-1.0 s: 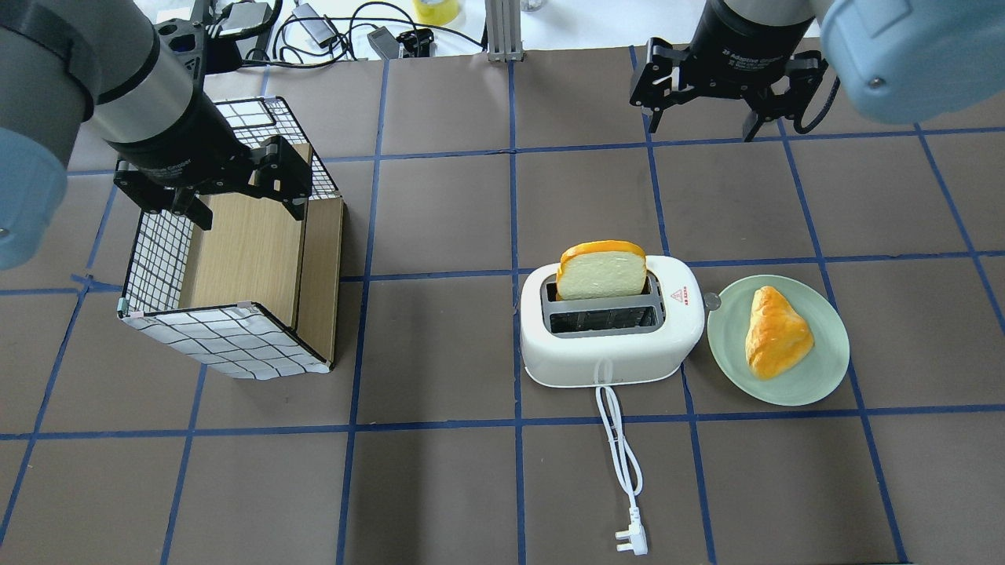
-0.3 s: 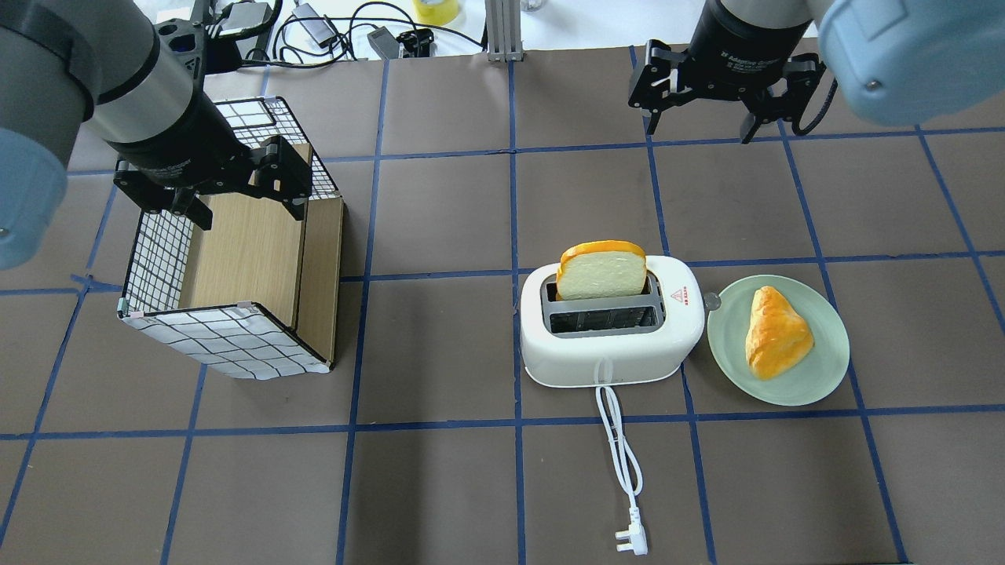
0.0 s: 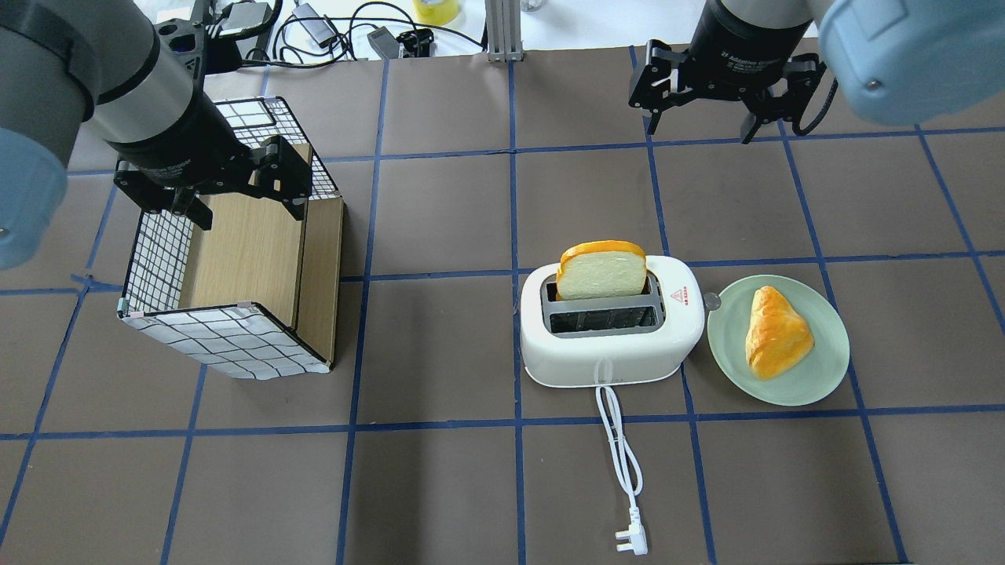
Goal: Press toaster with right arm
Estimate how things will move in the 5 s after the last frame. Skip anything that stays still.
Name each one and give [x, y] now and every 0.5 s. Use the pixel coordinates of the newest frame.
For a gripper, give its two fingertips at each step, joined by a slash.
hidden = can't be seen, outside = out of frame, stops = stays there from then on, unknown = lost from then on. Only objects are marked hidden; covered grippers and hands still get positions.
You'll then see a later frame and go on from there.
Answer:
robot's right gripper: [656, 127]/[742, 136] [658, 125]/[745, 134] [662, 126]/[747, 135] [694, 146]/[744, 149] [741, 184]/[741, 185] [755, 236]/[755, 237] [732, 265]/[733, 265] [720, 278]/[721, 278] [716, 287]/[716, 287] stops

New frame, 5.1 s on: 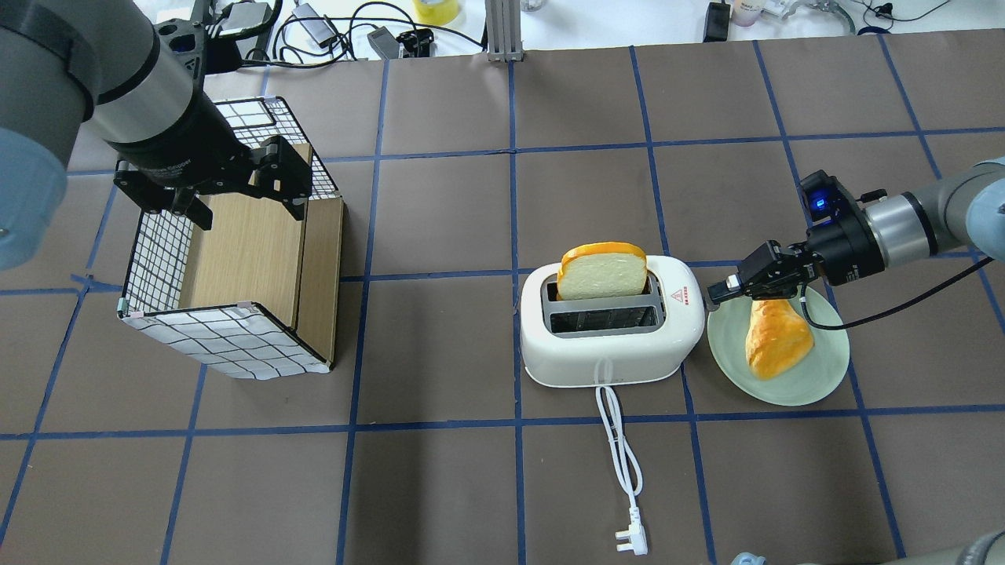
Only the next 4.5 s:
robot's right gripper: [714, 294]/[714, 294] [710, 301]/[710, 301] [710, 311]/[710, 312] [713, 317]/[713, 317] [747, 286]/[747, 286] [835, 218]/[836, 218] [841, 178]/[848, 180] [772, 173]/[783, 174] [740, 140]/[790, 145] [716, 105]/[804, 113]

